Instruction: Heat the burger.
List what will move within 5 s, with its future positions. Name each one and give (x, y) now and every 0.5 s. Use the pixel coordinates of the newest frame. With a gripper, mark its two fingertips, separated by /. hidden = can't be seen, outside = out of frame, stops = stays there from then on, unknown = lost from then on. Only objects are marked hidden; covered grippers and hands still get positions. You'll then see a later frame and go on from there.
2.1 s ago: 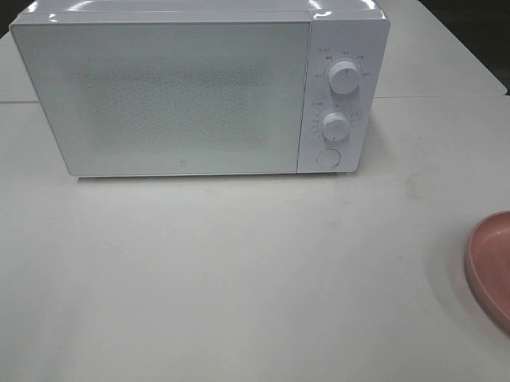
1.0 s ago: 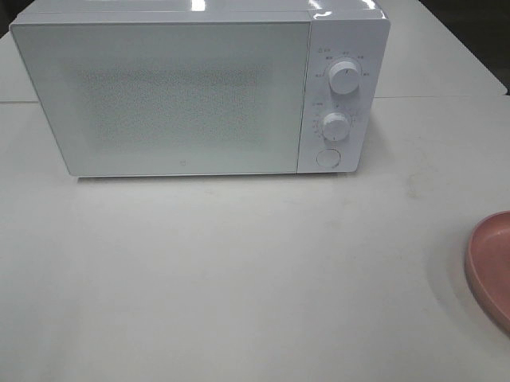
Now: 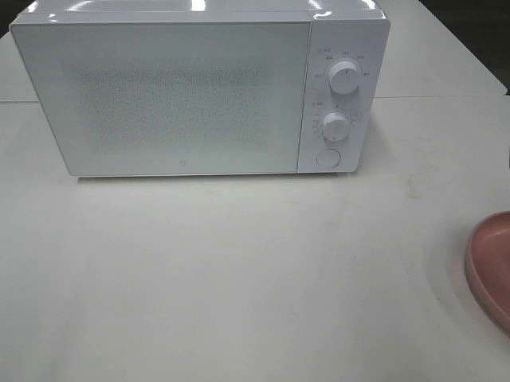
black robot gripper: outside (463, 168)/(464, 153) (424, 171)/(424, 158) (381, 172)/(381, 160) (349, 173)/(350, 160) (333, 180)/(335, 169) (339, 183)/(340, 171) (355, 184)/(354, 173) (354, 188)/(352, 177) (343, 192)/(341, 183) (329, 178)/(328, 170)

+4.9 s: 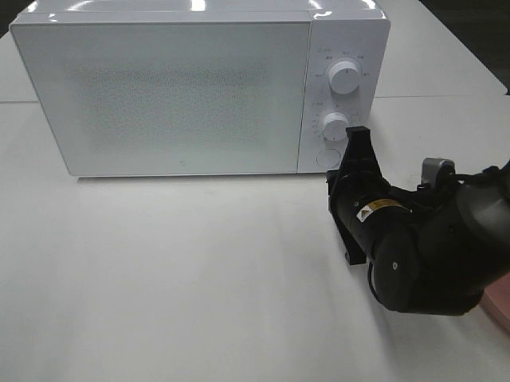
white microwave door: (171, 99) (171, 99) (171, 99) (171, 99) (170, 100) (153, 130) (126, 159) (119, 165) stops
black robot gripper: (330, 181)/(328, 172) (328, 169)/(327, 162) (325, 160)/(324, 152) (326, 161)/(325, 153) (325, 160)/(324, 153) (323, 159)/(323, 152) (322, 159)/(321, 151) (319, 159)/(317, 151) (314, 172)/(314, 164) (312, 199)/(316, 193) (333, 279)/(344, 271)

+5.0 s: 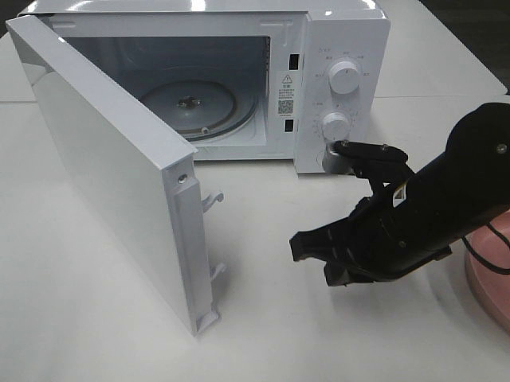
pink plate: (508, 272) (508, 272) (508, 272) (508, 272) (508, 272) (508, 272) (508, 271) (508, 271) (508, 266) (508, 262) (507, 246)
black robot gripper: (333, 279)/(344, 271) (384, 267)/(419, 261) (427, 279)/(478, 264) (437, 283)/(501, 267) (432, 285)/(502, 273) (435, 292)/(500, 284) (456, 290)/(496, 281) (477, 289)/(492, 279) (472, 290)/(487, 279) (472, 306)/(487, 293) (483, 300)/(495, 286)

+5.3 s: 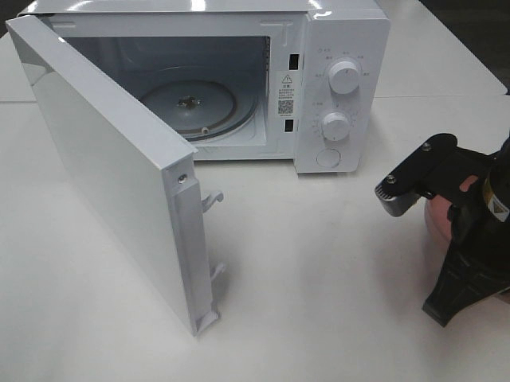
pink plate: (506, 236) (500, 219) (497, 225) (495, 230) (485, 231) (466, 234) (448, 245) (431, 261) (418, 251) (415, 250) (408, 249)
burger: hidden (507, 169) (505, 176) (499, 181) (482, 178) (457, 177) (433, 190) (411, 210) (402, 198) (397, 198) (387, 199)
black robot gripper: (490, 297)/(500, 283) (498, 290)/(506, 275) (498, 301)/(507, 283) (503, 309)/(508, 291) (507, 311)/(508, 293) (505, 316)/(508, 298) (504, 328)/(508, 310) (507, 349)/(504, 333) (487, 333)/(481, 319) (490, 331)/(481, 317) (488, 330)/(477, 315)

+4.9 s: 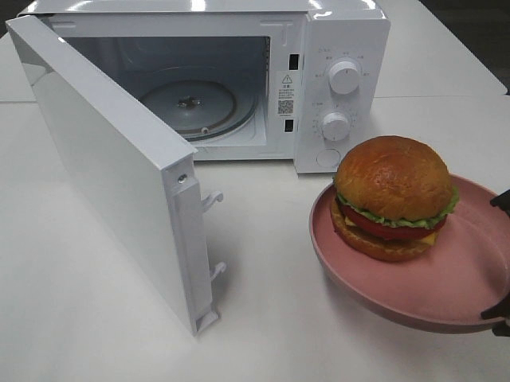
pink plate: (412, 249) (394, 250) (360, 203) (329, 173) (303, 157) (280, 153) (258, 149) (233, 138) (214, 127) (197, 117) (192, 109)
burger: (393, 198) (366, 203) (338, 157) (314, 130) (289, 118) (265, 115) (241, 113) (218, 102) (198, 96) (180, 92) (178, 83)
black robot gripper: (493, 331)/(482, 315) (465, 328)/(454, 313) (424, 271)/(414, 256) (391, 234)/(382, 219) (360, 213)/(352, 198) (333, 202)/(327, 188) (306, 192)/(301, 178) (276, 176)/(271, 163) (252, 165)/(248, 152) (231, 154)/(228, 142) (218, 144)/(215, 132)

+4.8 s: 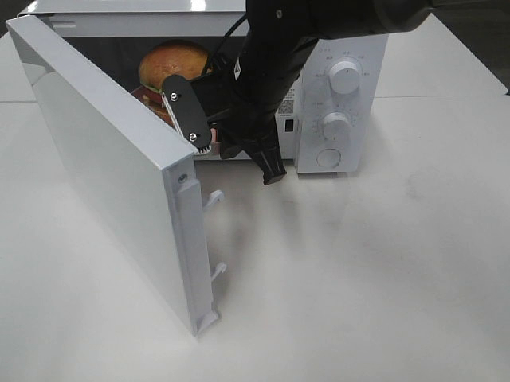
burger: (175, 84) (181, 81) (186, 77) stops
black robot gripper: (220, 146)/(217, 134) (215, 142)/(212, 130) (210, 138)/(208, 127) (206, 137)/(206, 125) (204, 139)/(207, 125) (198, 141)/(214, 125) (203, 143)/(230, 125) (216, 135)/(245, 117) (245, 127)/(276, 109) (302, 143)/(341, 128) (367, 166)/(414, 154)

